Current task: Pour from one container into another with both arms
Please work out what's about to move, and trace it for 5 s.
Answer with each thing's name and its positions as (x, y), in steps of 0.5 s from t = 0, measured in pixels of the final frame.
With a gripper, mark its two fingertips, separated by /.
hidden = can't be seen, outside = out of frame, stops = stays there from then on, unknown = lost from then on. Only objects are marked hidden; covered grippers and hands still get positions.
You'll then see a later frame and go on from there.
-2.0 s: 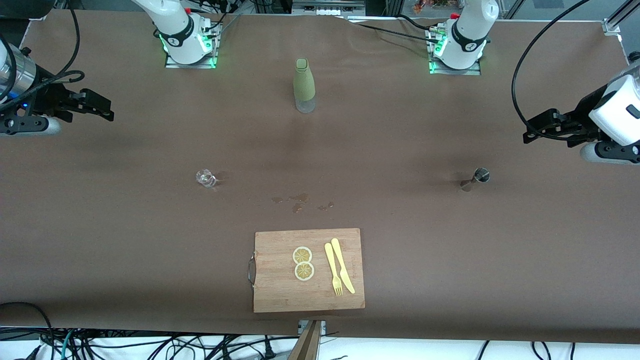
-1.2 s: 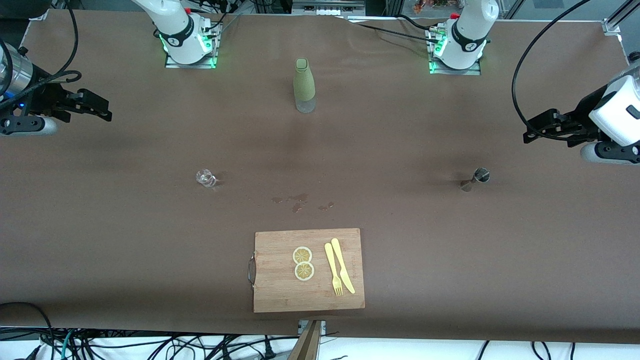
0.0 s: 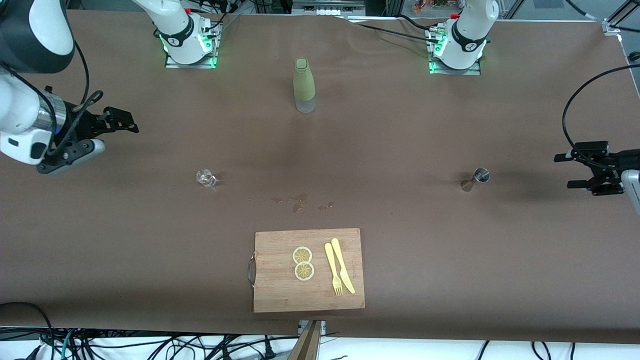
small clear glass cup: (206, 178) (206, 178) (206, 178) (206, 178) (206, 178) (206, 178) (206, 178) (209, 180) (232, 185) (266, 187) (299, 186)
metal jigger: (476, 179) (476, 179) (476, 179) (476, 179) (476, 179) (476, 179) (476, 179) (476, 180) (473, 183) (446, 189) (408, 194)
robot's left gripper: (555, 159)/(568, 183) (530, 172)/(531, 200) (495, 181)/(496, 207) (485, 180)/(487, 206) (476, 173)/(477, 199) (473, 171)/(473, 195) (470, 175)/(470, 189) (469, 179)/(470, 185) (468, 182)/(468, 188) (448, 187)/(448, 193) (395, 195)/(395, 202)
robot's right gripper: (104, 144)/(134, 130) (126, 169)/(141, 142) (150, 184)/(154, 154) (181, 187)/(185, 160) (201, 189)/(204, 164) (215, 188)/(218, 164) (219, 188)/(221, 171) (223, 185)/(223, 181) (243, 190)/(243, 186) (285, 186)/(284, 182) (327, 189)/(327, 184)

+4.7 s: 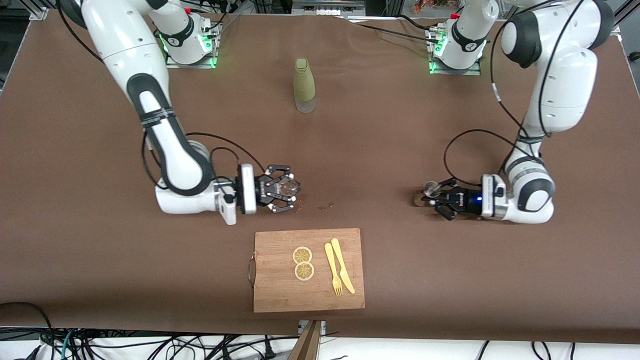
small clear glass cup: (286, 187) (310, 184) (332, 182) (336, 182) (338, 183) (340, 184) stops
metal jigger: (426, 193) (392, 195) (359, 197) (352, 196) stops
robot's left gripper: (423, 192)/(422, 199) (375, 196)/(375, 202) (356, 195)/(356, 202) (346, 195)/(346, 201) stops
robot's right gripper: (303, 189)/(303, 184) (341, 188)/(341, 183) (343, 188)/(344, 183) (344, 187)/(345, 183) (342, 187)/(343, 183) (345, 190)/(346, 186) (346, 189)/(347, 184) (345, 189)/(347, 185) (345, 189)/(347, 185) (347, 190)/(349, 185) (352, 189)/(354, 184)

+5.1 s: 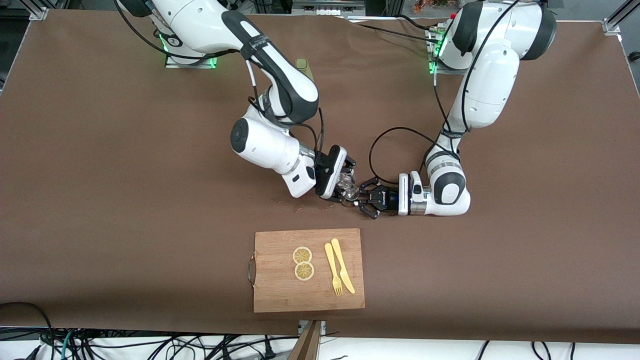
small clear glass cup: (345, 183) (326, 193) (295, 201) (270, 196) (245, 191) (224, 187) stops
metal jigger: (350, 196) (367, 202) (406, 201) (437, 190) (467, 180) (491, 172) stops
robot's left gripper: (345, 194)/(345, 200) (361, 201)/(361, 207) (404, 199)/(404, 206) (456, 186)/(456, 192) (481, 176)/(482, 182) (485, 171)/(485, 177) (483, 169)/(483, 175) (483, 171)/(483, 180) (500, 175)/(501, 200) (538, 175)/(537, 204) (544, 170)/(552, 193)
robot's right gripper: (353, 189)/(355, 184) (339, 201)/(341, 197) (306, 207)/(306, 202) (259, 204)/(259, 200) (244, 196)/(244, 192) (240, 192)/(240, 188) (229, 201)/(232, 181) (208, 198)/(210, 174) (189, 193)/(189, 167) (154, 178)/(158, 153) (106, 153)/(125, 131)

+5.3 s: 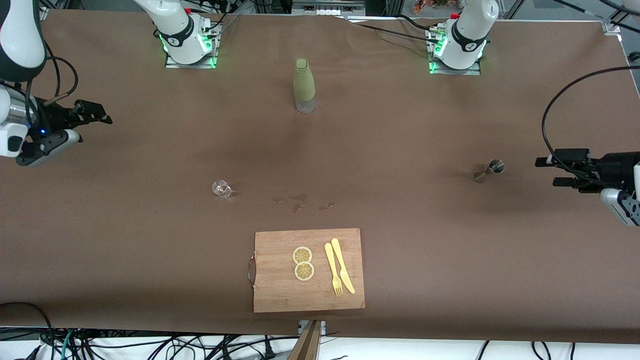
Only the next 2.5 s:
robot's left gripper: (536, 162)/(553, 180) (533, 146)/(565, 161) (543, 153)/(585, 160) (543, 156)/(584, 156) (548, 158)/(587, 157) (545, 148)/(584, 148)
robot's right gripper: (81, 137)/(109, 121) (70, 115)/(108, 115) (58, 128)/(96, 132) (60, 124)/(98, 126) stops

